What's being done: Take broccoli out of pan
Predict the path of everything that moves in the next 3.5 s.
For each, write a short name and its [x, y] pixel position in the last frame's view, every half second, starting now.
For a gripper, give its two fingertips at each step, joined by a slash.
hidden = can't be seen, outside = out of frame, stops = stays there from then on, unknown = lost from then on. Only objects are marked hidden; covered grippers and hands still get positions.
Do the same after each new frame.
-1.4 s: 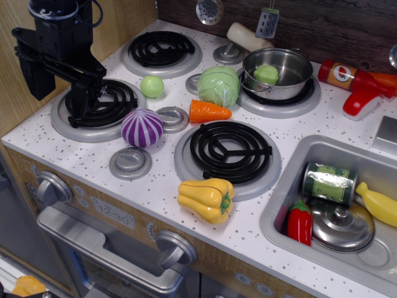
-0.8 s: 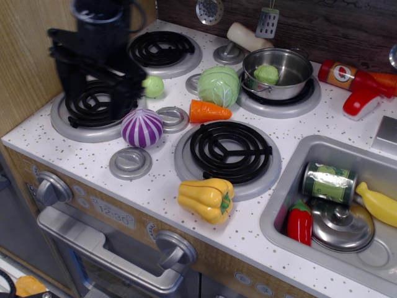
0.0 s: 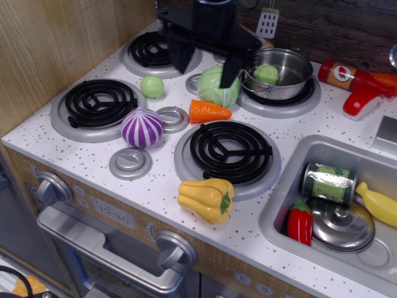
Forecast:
green toy broccoli: [266, 75] [266, 75] [266, 75] [266, 75] [267, 76] [270, 76] [265, 70] [258, 57]
black robot gripper: [181, 71]/[225, 88] [219, 62]/[260, 76] [249, 68]/[286, 78] [252, 70]/[287, 79] [250, 77]/[284, 86] [257, 78]/[284, 86] [249, 71]/[279, 80] [238, 59]/[270, 72]

